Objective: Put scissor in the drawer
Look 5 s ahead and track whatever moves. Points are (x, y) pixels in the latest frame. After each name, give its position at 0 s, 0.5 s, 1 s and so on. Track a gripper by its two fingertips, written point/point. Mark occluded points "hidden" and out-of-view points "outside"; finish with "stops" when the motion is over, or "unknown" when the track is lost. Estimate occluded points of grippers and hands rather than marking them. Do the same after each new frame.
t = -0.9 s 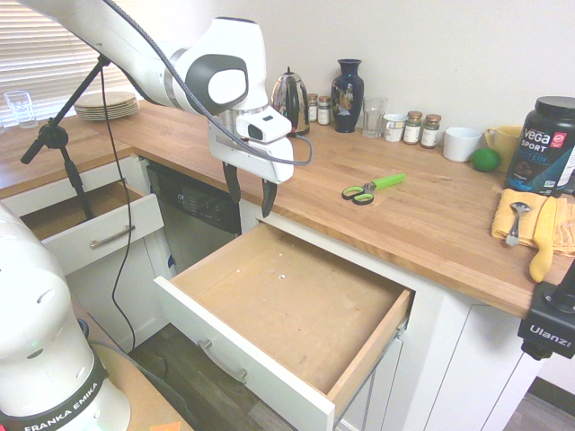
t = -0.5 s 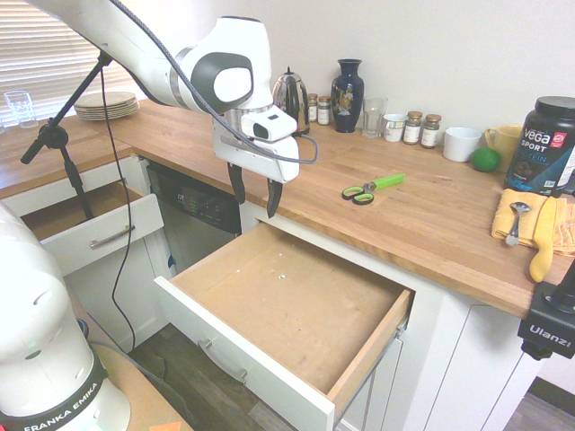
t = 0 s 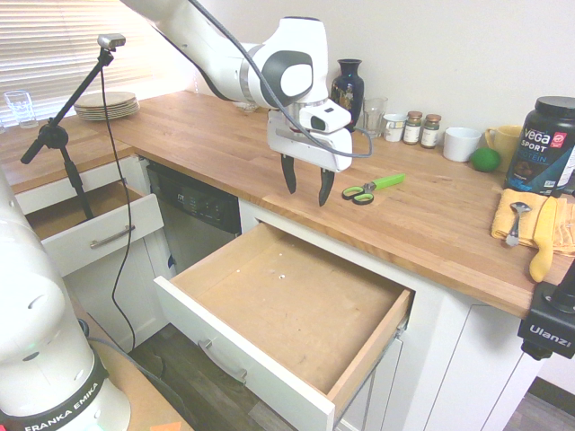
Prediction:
green and black scissors: (370, 189) (370, 189) (370, 189) (370, 189) (370, 189) (370, 189) (370, 189) (355, 174) (341, 159) (303, 179) (276, 225)
gripper: (323, 202)/(297, 190) (358, 182)/(332, 172) (375, 180)/(350, 172) (377, 191)/(353, 182) (377, 192)/(354, 182) (374, 190)/(359, 184) (370, 187)/(365, 185) (367, 166)/(362, 164) (344, 149)/(339, 148) (302, 171)/(297, 170) (273, 220)/(268, 217)

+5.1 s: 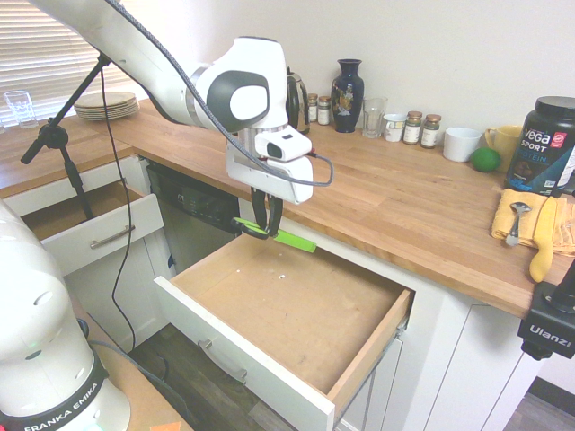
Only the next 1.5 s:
green and black scissors: (271, 235) (274, 288) (279, 296) (285, 303)
gripper: (272, 230)/(268, 228) (276, 283)/(271, 280) (287, 290)/(283, 287) (288, 289)/(283, 285)

